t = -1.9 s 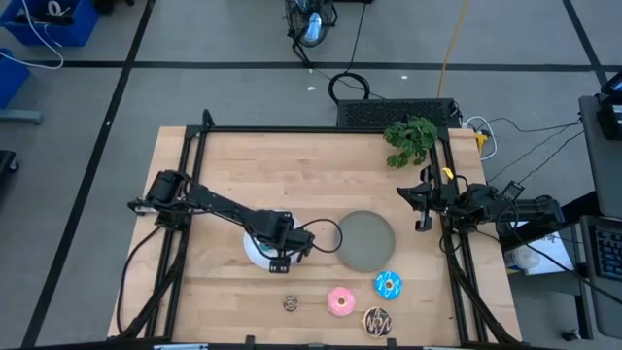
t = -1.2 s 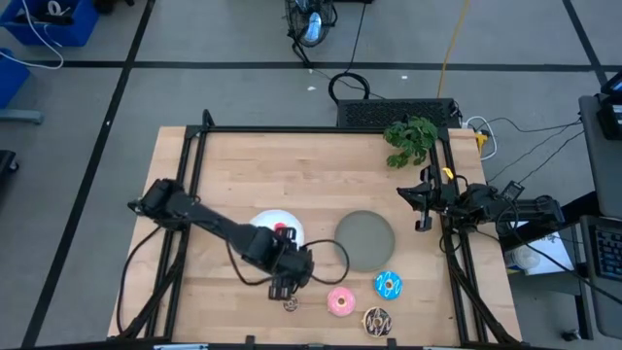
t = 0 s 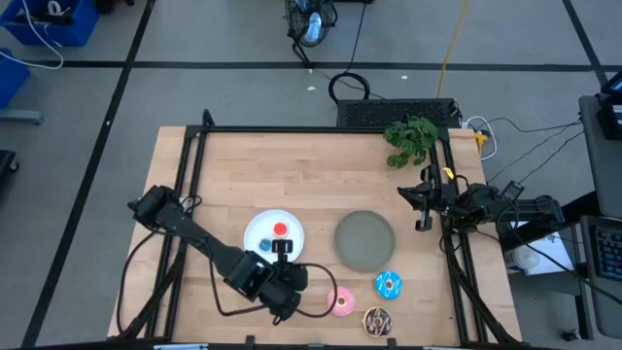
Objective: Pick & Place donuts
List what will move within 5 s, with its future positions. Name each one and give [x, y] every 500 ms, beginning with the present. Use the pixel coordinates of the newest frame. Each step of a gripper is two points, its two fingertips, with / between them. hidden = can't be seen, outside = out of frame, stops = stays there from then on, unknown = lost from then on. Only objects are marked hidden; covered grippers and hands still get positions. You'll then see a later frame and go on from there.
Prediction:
robot's left gripper: [301, 274]/[301, 274] [302, 272]/[302, 273] [302, 270]/[302, 271] [311, 297]/[310, 301] [301, 295]/[296, 312] [299, 297]/[293, 318] [297, 296]/[291, 316] [297, 297]/[292, 314] [291, 295]/[289, 303] [273, 237]/[272, 246] [266, 227]/[266, 234]

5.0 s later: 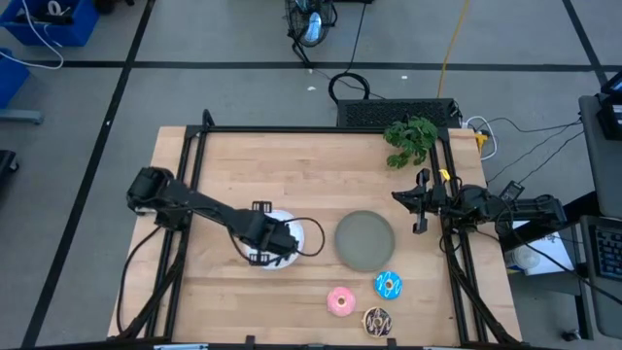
robot's left gripper: [266, 227]/[266, 234] [269, 228]/[269, 235] [267, 224]/[266, 238] [265, 213]/[263, 232] [251, 226]/[251, 237] [244, 209]/[244, 210] [250, 202]/[250, 202] [241, 202]/[241, 202] [233, 174]/[233, 174] [239, 184]/[240, 186] [240, 186]/[241, 188]
robot's right gripper: [392, 194]/[392, 194] [392, 194]/[392, 194] [393, 194]/[393, 194] [393, 194]/[393, 194] [392, 194]/[392, 194] [392, 195]/[392, 195] [392, 194]/[392, 194] [392, 200]/[392, 200] [387, 198]/[387, 198] [355, 243]/[355, 243] [360, 273]/[360, 273]

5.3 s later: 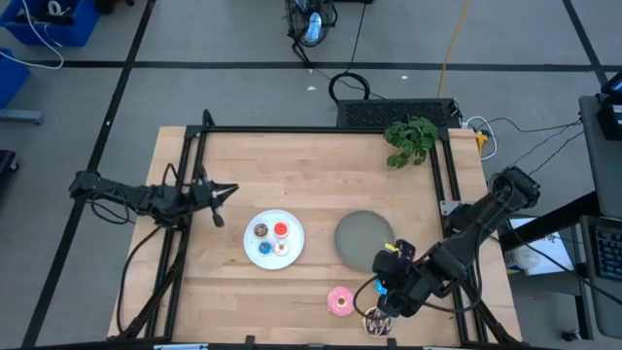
large blue donut: [388, 285] [388, 285] [388, 285] [388, 285] [388, 285] [389, 285] [389, 285] [388, 284] [381, 252] [376, 238] [374, 239]
robot's right gripper: [377, 279]/[377, 279] [389, 279]/[389, 279] [396, 269]/[398, 264] [392, 281]/[396, 266] [389, 284]/[393, 265] [392, 289]/[397, 272] [389, 289]/[391, 278] [388, 284]/[388, 283] [381, 240]/[382, 239] [375, 235]/[375, 234] [370, 239]/[374, 230]

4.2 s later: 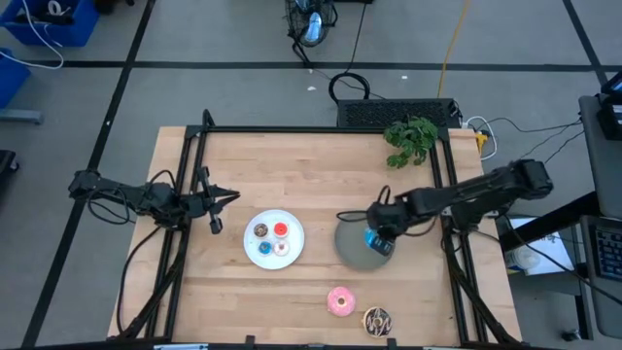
robot's right gripper: [378, 235]/[378, 234] [370, 236]/[372, 233] [373, 236]/[377, 224] [368, 253]/[372, 240] [373, 296]/[373, 287] [363, 282]/[363, 281] [375, 300]/[375, 300] [373, 309]/[373, 306] [377, 322]/[378, 307] stops

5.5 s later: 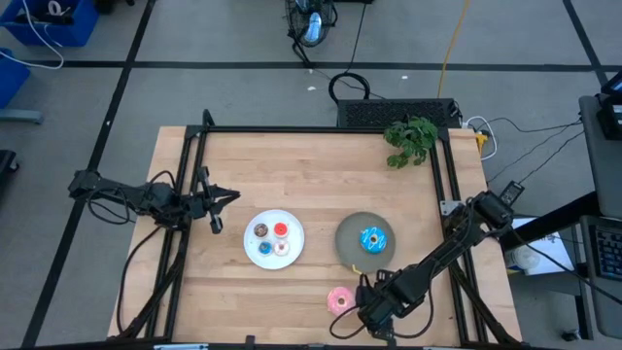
robot's right gripper: [375, 322]/[376, 305] [375, 325]/[375, 309] [376, 324]/[376, 310] [372, 314]/[373, 311] [364, 267]/[364, 267] [342, 233]/[342, 232] [343, 236]/[343, 235] [344, 236]/[345, 236] [345, 235]/[345, 234] [350, 238]/[351, 237] [351, 243]/[354, 235]

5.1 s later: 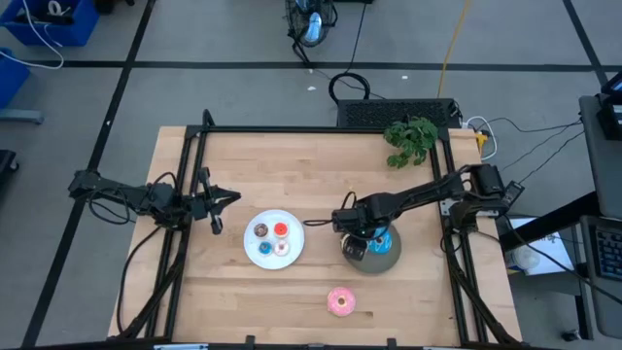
large pink donut: [341, 301] [341, 301] [341, 301] [341, 301] [341, 301] [341, 301] [341, 301] [341, 302] [341, 303] [341, 299] [351, 282]
robot's right gripper: [351, 243]/[355, 234] [360, 240]/[364, 227] [343, 265]/[344, 255] [331, 298]/[331, 297] [331, 296]/[331, 296] [331, 295]/[331, 293] [331, 297]/[330, 295] [334, 307]/[331, 287] [338, 302]/[335, 281] [339, 297]/[338, 282] [343, 285]/[343, 284]

